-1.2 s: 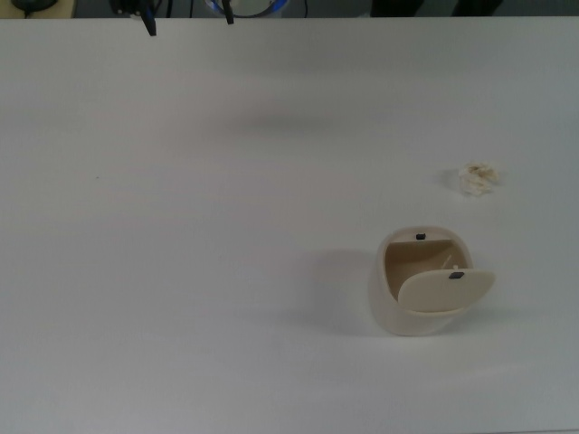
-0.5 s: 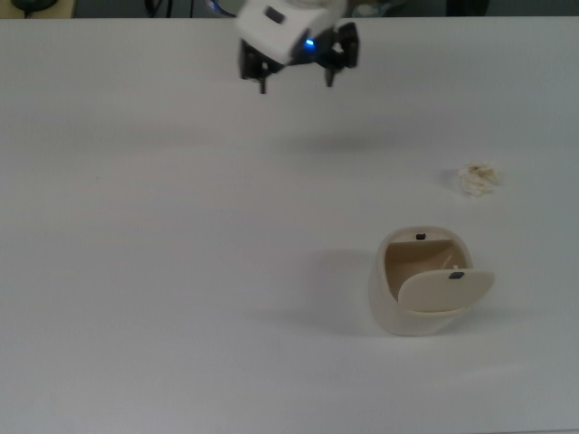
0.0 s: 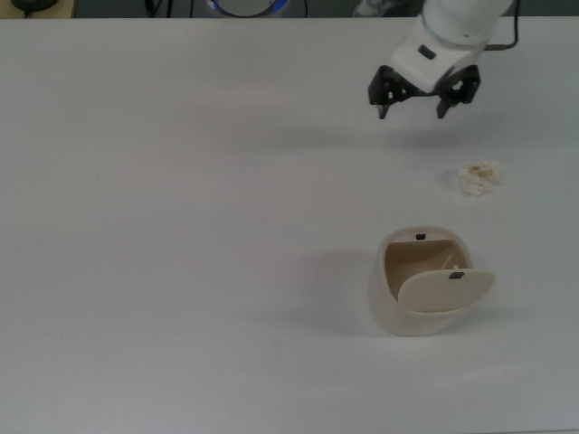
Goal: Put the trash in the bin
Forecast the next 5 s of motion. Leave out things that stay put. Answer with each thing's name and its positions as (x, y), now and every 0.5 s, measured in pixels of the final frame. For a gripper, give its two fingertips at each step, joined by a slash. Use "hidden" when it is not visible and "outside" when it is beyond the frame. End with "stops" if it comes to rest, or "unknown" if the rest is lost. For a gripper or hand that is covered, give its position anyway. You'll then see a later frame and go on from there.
crumpled white paper ball: (479, 179) (479, 179) (479, 179) (479, 178) (483, 177) (482, 179) (488, 187) (449, 215) (427, 250) (409, 283) (410, 284)
gripper: (382, 115)/(435, 115) (429, 118)/(479, 123) (445, 142)/(492, 151) (457, 162)/(503, 169) (461, 173)/(505, 180) (463, 188)/(485, 192) (468, 198)/(485, 201) (429, 228)/(449, 235) (409, 244)/(436, 256) (397, 228)/(459, 255) (378, 139)/(442, 153)

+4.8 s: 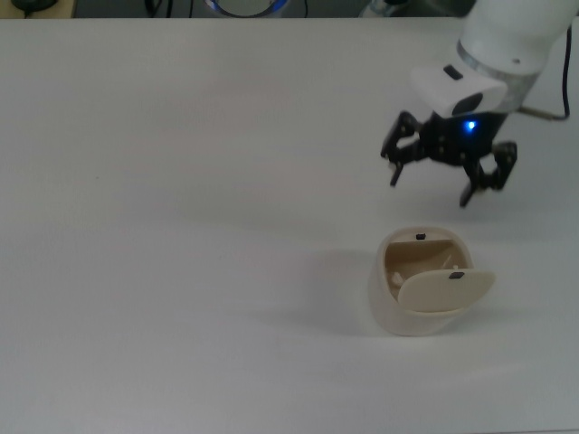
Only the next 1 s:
gripper: (395, 185)/(458, 205) (312, 109)/(374, 122) (149, 62)/(219, 72)

